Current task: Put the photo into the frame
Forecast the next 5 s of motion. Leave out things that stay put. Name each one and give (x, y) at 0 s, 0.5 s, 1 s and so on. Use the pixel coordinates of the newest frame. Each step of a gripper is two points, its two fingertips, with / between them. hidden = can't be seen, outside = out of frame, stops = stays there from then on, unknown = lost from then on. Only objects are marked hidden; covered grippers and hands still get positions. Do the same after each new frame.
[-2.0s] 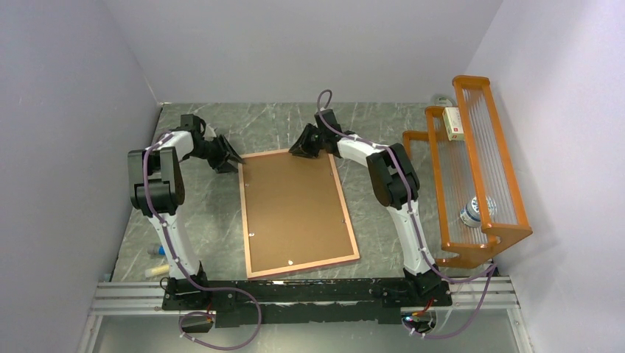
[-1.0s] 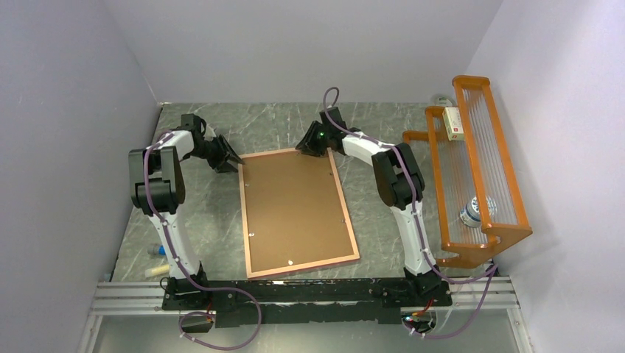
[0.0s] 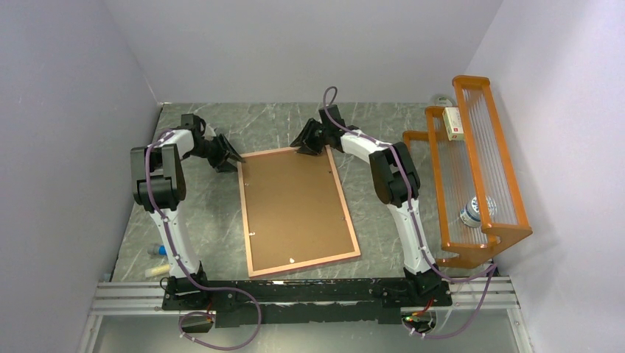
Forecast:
robot's left gripper: (238, 169)/(245, 161) (239, 168)/(245, 161) (238, 167)/(245, 158) (220, 161)/(230, 150) (209, 203)/(218, 193) (206, 214)/(215, 203) (202, 217)/(211, 206) (199, 219)/(207, 208) (198, 221)/(205, 211) (200, 224)/(206, 213) (211, 226)/(217, 216)
robot's right gripper: (292, 146)/(298, 151) (295, 149)/(298, 152) (296, 147)/(302, 151) (283, 158)/(295, 160) (242, 198)/(256, 194) (250, 214)/(263, 208) (246, 217)/(260, 209) (238, 217)/(254, 207) (229, 216)/(246, 204) (236, 223)/(249, 212) (249, 219)/(254, 215)

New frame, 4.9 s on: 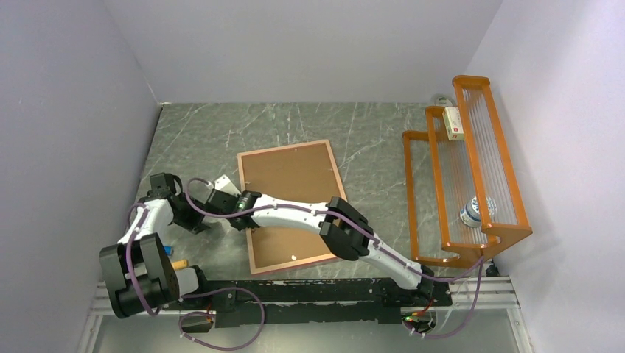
pink picture frame with photo: (295, 197) (307, 194) (311, 191) (312, 192) (311, 191) (303, 184) (297, 180) (297, 178) (298, 177) (297, 176) (283, 169)
robot's left gripper: (208, 226)/(214, 215) (225, 217)/(231, 202) (244, 203)/(249, 183) (254, 185)/(257, 169) (256, 170)/(256, 166) (248, 154)/(250, 151) (240, 151)/(242, 147) (239, 152)/(241, 148) (238, 152)/(240, 148) (235, 151)/(237, 146) (197, 124)/(209, 100)
robot's right gripper: (246, 219)/(251, 215) (264, 217)/(268, 215) (269, 209)/(273, 208) (269, 212)/(273, 211) (269, 213)/(272, 211) (263, 193)/(284, 180) (250, 195)/(269, 176) (265, 190)/(270, 183) (269, 187)/(272, 180) (270, 184)/(272, 179) (262, 172)/(265, 167)

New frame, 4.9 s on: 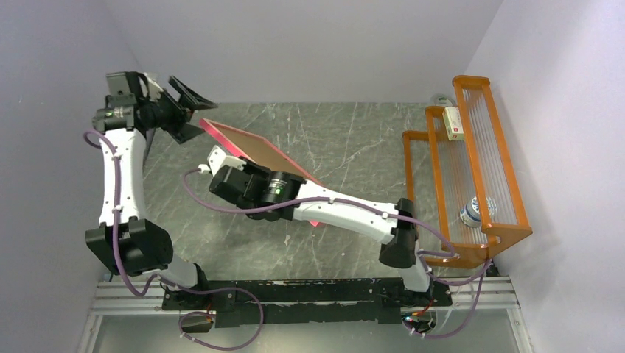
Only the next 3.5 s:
pink picture frame with photo: (284, 170) (279, 162) (291, 158) (301, 156) (291, 167) (292, 186) stops
robot's left gripper: (205, 129)/(216, 106) (180, 118)/(196, 96) (184, 132)/(200, 110) (209, 177)/(221, 156) (236, 192)/(246, 173) (239, 188)/(249, 169) (231, 189)/(245, 172) (202, 167)/(223, 153)
robot's right gripper: (263, 174)/(266, 169) (259, 155)/(263, 151) (292, 132)/(297, 130) (325, 128)/(329, 128) (327, 151)/(331, 153) (326, 186)/(335, 193) (341, 179)/(356, 186) (376, 160)/(395, 167)

